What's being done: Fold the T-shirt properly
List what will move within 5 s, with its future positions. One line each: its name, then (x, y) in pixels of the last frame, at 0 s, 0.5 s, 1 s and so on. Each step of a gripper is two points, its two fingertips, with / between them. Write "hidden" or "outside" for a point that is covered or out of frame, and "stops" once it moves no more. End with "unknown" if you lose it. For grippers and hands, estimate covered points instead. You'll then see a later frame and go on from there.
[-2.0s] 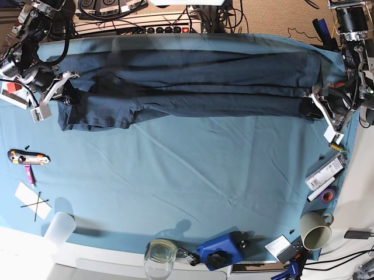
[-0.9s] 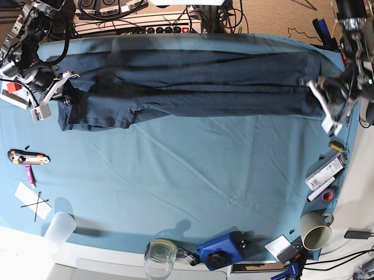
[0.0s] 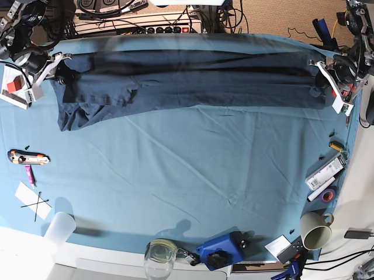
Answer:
dark blue T-shirt: (180, 82) (180, 82) (180, 82) (178, 82) (176, 82) (188, 85) (193, 87) (185, 87) (174, 87) (165, 86) (156, 86)
robot's left gripper: (319, 86)/(318, 86) (328, 88)/(312, 83) (321, 88)/(305, 85) (316, 89)/(304, 90) (297, 76)/(293, 76) (313, 94)/(311, 95) (325, 103)/(324, 103) (302, 104)/(300, 102) (258, 94)/(256, 92) (216, 111)/(214, 109) (191, 106)/(179, 99)
robot's right gripper: (73, 76)/(73, 76) (76, 76)/(70, 77) (76, 76)/(70, 77) (76, 75)/(70, 77) (76, 75)/(70, 77) (76, 76)/(70, 78) (75, 81)/(69, 83) stops

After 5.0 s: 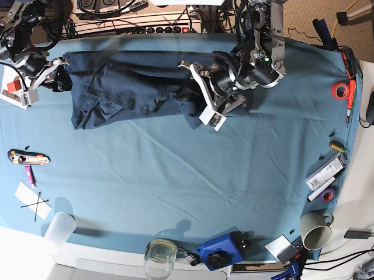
robot's left gripper: (191, 106)/(179, 99) (198, 117)/(180, 108) (212, 103)/(200, 99) (169, 74)/(159, 66) (176, 102)/(165, 95) (172, 97)/(162, 91) (181, 113)/(169, 105) (211, 95)/(199, 88) stops
robot's right gripper: (73, 83)/(67, 84) (73, 83)/(66, 85) (73, 83)/(66, 85) (73, 84)/(66, 85) (73, 84)/(66, 85) (75, 87)/(69, 89) (72, 101)/(67, 103) (71, 96)/(55, 99) (77, 90)/(64, 89) (98, 94)/(90, 92) (106, 90)/(105, 90)

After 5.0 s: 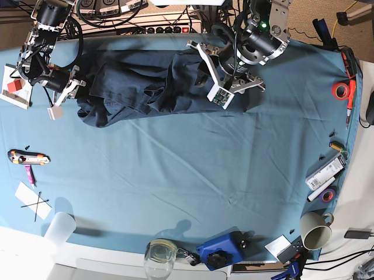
dark blue T-shirt: (160, 84) (125, 94) (117, 98) (131, 98) (142, 95) (141, 91) stops
robot's left gripper: (210, 93)/(197, 86) (226, 92)/(212, 86) (259, 83)/(249, 80) (282, 81)/(271, 79) (282, 79)/(271, 77) (282, 79)/(271, 77) (282, 78)/(271, 76) (270, 79)/(259, 78) (270, 79)/(259, 77) (271, 84)/(261, 82) (302, 89)/(301, 89)
robot's right gripper: (106, 90)/(105, 90) (56, 119)/(55, 119) (57, 126)/(56, 126) (102, 114)/(100, 115) (136, 101)/(134, 103) (164, 99)/(157, 106) (157, 123)/(150, 128) (112, 89)/(109, 90) (118, 102)/(115, 103) (128, 128)/(125, 129) (136, 120)/(134, 122)

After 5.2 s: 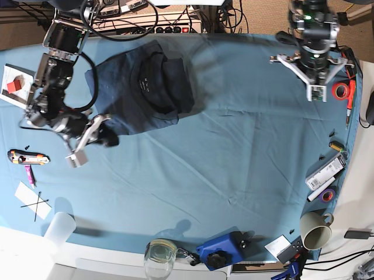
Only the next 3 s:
robot's left gripper: (310, 90)/(309, 90) (324, 79)/(323, 79) (317, 54)/(317, 54) (314, 11)/(313, 11) outside outside outside
robot's right gripper: (118, 136)/(118, 136) (116, 99)/(116, 99) (125, 36)/(125, 36) outside outside outside outside

